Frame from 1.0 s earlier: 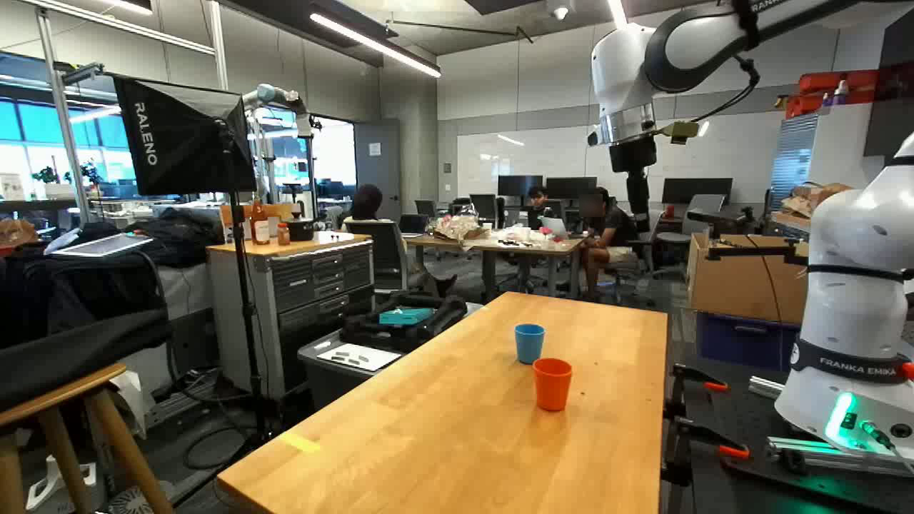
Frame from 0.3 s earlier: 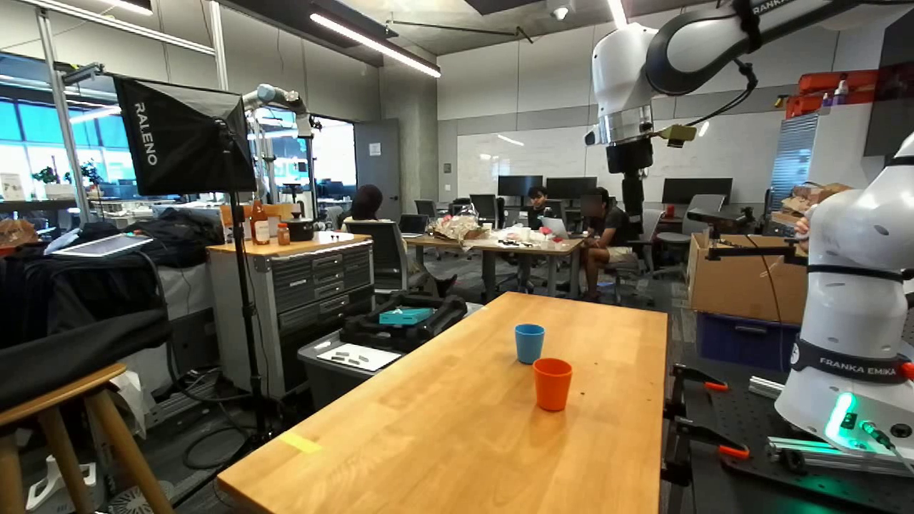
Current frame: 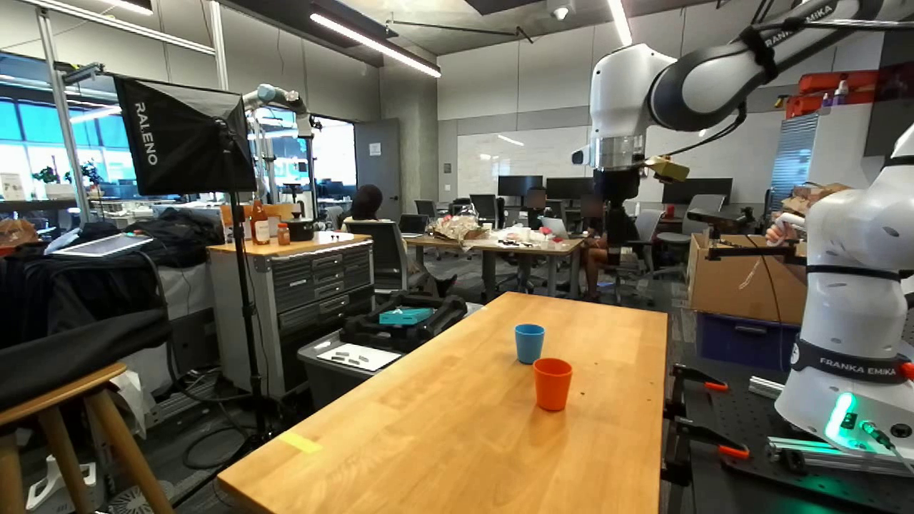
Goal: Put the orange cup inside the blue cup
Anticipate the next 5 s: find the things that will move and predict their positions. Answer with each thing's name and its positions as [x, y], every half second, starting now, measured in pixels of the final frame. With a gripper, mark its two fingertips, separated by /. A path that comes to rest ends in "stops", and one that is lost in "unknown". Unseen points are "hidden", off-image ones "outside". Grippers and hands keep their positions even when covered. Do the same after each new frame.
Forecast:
orange cup: [553, 384] [553, 384] [553, 384] [553, 384] [548, 382] [542, 379] [526, 354] [507, 323] [509, 299] [523, 294] [530, 300]
gripper: [611, 248]/[613, 263] [588, 298]/[592, 321] [568, 326]/[570, 352] [550, 342]/[551, 368] [547, 362]/[546, 375] [543, 367]/[543, 370] [526, 351]/[526, 353] [510, 314]/[509, 317] [515, 290]/[514, 292] [529, 285]/[528, 287] [539, 289]/[537, 291]

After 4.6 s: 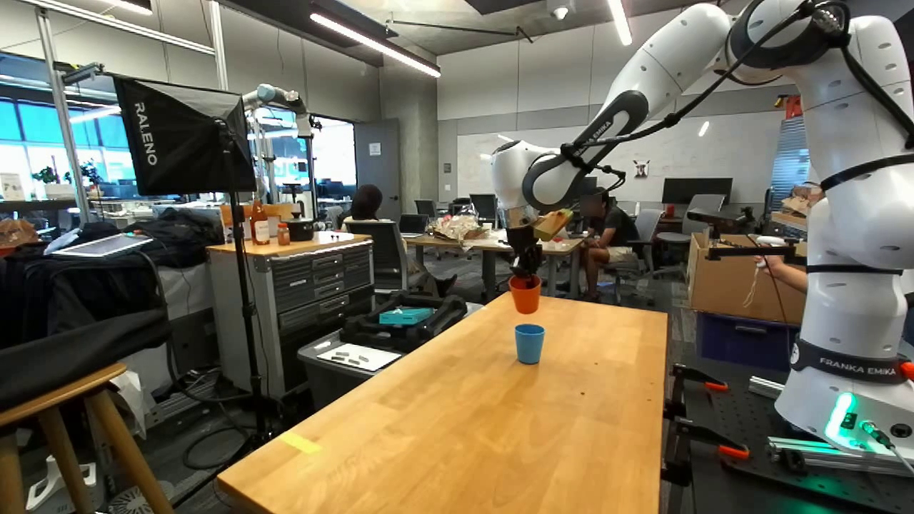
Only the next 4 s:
orange cup: [526, 294] [531, 302] [537, 310] [535, 319] [532, 327] [530, 336] stops
gripper: [532, 285]/[531, 287] [540, 291]/[539, 293] [544, 299]/[543, 301] [537, 302]/[536, 304] [539, 303]/[534, 310] [532, 290]/[521, 309] [546, 280]/[543, 301] [548, 269]/[550, 287] [536, 256]/[534, 271]

